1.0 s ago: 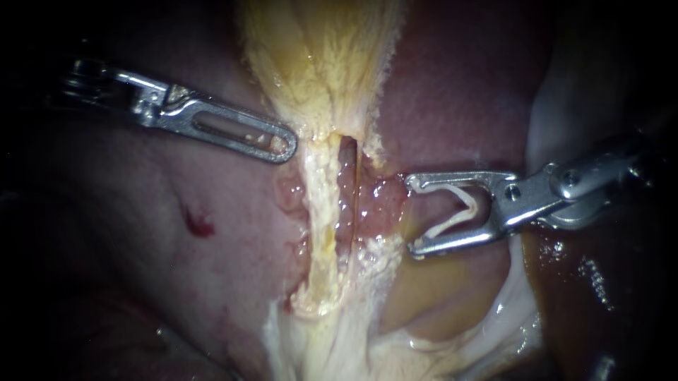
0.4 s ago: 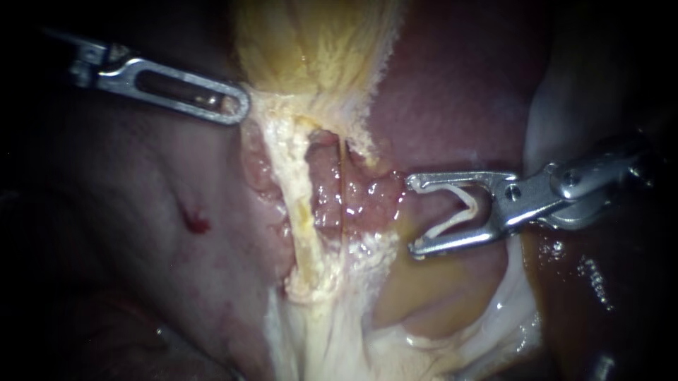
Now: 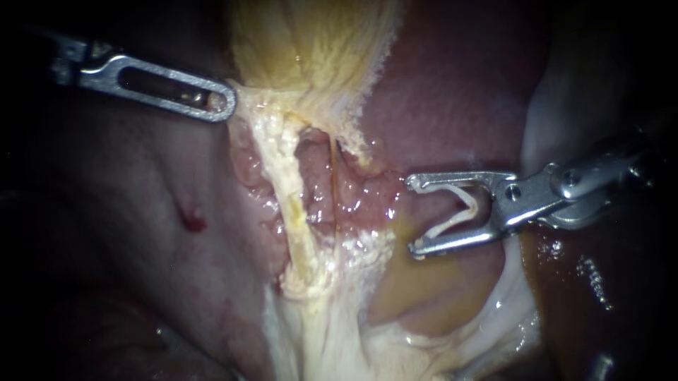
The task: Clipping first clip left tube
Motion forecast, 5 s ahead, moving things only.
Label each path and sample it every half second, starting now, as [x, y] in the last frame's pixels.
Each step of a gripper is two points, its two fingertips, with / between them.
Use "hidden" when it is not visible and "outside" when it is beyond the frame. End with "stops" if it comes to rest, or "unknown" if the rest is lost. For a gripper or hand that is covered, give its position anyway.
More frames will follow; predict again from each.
white surgical clip: [448, 210] [399, 236] [369, 238] [361, 236] [351, 233] [328, 247] [316, 259] [308, 270] [300, 282] [302, 283] [291, 267]
thick whitish tube (cystic duct): [289, 197] [298, 205] [300, 206] [300, 207] [299, 208] [296, 209] [293, 210] [290, 212] [287, 213] [288, 214] [292, 218]
left gripper: [234, 101]/[231, 105] [247, 109]/[244, 113] [251, 110]/[248, 114] [252, 110]/[249, 115] [252, 111]/[249, 115] [253, 111]/[250, 115] stops
right gripper: [408, 182]/[410, 251] [356, 210]/[360, 277] [327, 212]/[329, 279] [325, 212]/[326, 272] [317, 210]/[318, 268] [293, 225]/[292, 285] [278, 237]/[281, 298] [265, 249]/[273, 310] [252, 261]/[266, 322] [254, 264]/[267, 323] [249, 265]/[251, 276]

